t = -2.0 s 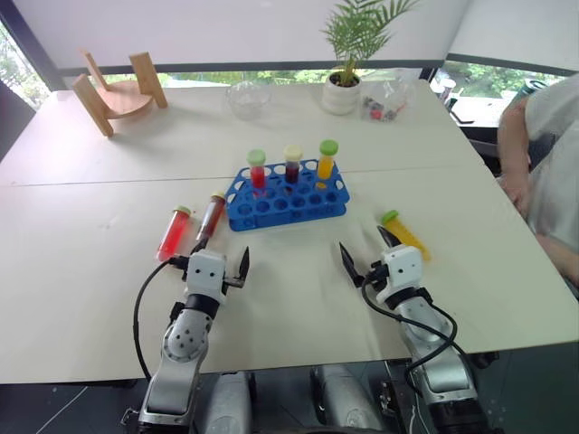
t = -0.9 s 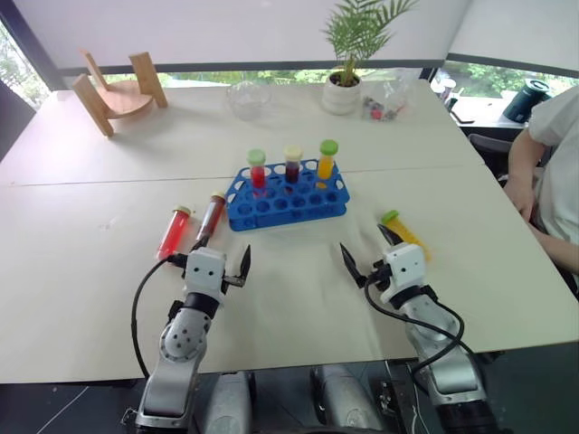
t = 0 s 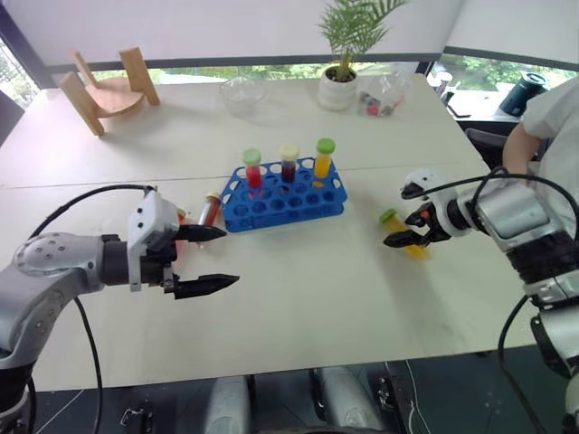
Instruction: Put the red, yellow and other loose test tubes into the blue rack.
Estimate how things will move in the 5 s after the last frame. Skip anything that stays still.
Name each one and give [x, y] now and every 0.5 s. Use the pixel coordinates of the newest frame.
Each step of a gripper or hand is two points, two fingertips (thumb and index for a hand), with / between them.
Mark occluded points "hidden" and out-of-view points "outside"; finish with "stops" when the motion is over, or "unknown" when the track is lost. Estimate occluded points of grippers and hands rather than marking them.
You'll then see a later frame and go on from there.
yellow test tube with green cap: [404, 234] [364, 192] [331, 155] [329, 161] [328, 168] [329, 185] [331, 186] [337, 186] [338, 186] [339, 187] [343, 187]
dark brown test tube with cream cap: [207, 219] [201, 221] [201, 221] [201, 221] [201, 221] [203, 220] [205, 219] [210, 217] [205, 216] [234, 197] [283, 169]
left gripper: [227, 233]/[241, 278] [216, 226]/[231, 269] [216, 215]/[236, 257] [217, 216]/[238, 257] [219, 217]/[239, 258] [217, 214]/[237, 246] [206, 215]/[219, 218] [211, 214]/[226, 222] [208, 206]/[219, 212] [234, 182]/[249, 188] [275, 150]/[298, 158]
right gripper: [383, 241]/[404, 222] [350, 192]/[363, 184] [319, 146]/[344, 141] [318, 153]/[341, 149] [317, 160]/[339, 157] [305, 200]/[337, 178] [335, 244]/[339, 194] [331, 249]/[331, 194] [329, 249]/[330, 194] [327, 247]/[333, 194] [325, 245]/[340, 196]
human hand: [527, 202]/[522, 216] [522, 199]/[516, 212] [524, 199]/[517, 213] [524, 199]/[517, 213] [524, 199]/[517, 213] [526, 200]/[519, 214] [527, 200]/[522, 215] [533, 199]/[528, 213] [534, 199]/[529, 213] [537, 200]/[532, 215] [543, 204]/[537, 218]

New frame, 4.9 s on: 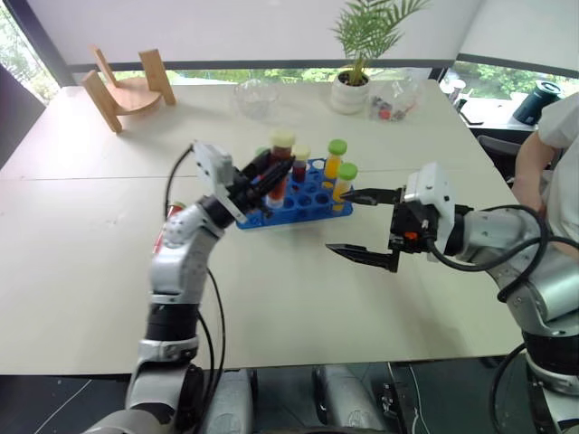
dark brown test tube with cream cap: [280, 168] [295, 172] [311, 176] [312, 177] [308, 189] [301, 192] [299, 192] [302, 192] stops
red test tube with green cap: [168, 230] [169, 230] [169, 230] [169, 230] [169, 230] [165, 232] [162, 232] [160, 230] [228, 163] [268, 171] [271, 184]
left gripper: [271, 149]/[295, 156] [288, 156]/[310, 162] [305, 162]/[326, 168] [306, 163]/[326, 168] [307, 163]/[332, 185] [245, 156]/[271, 186] [185, 201]/[198, 217] [164, 220]/[174, 228] [227, 155]/[242, 161] [261, 164]/[281, 171] [260, 177]/[283, 190]

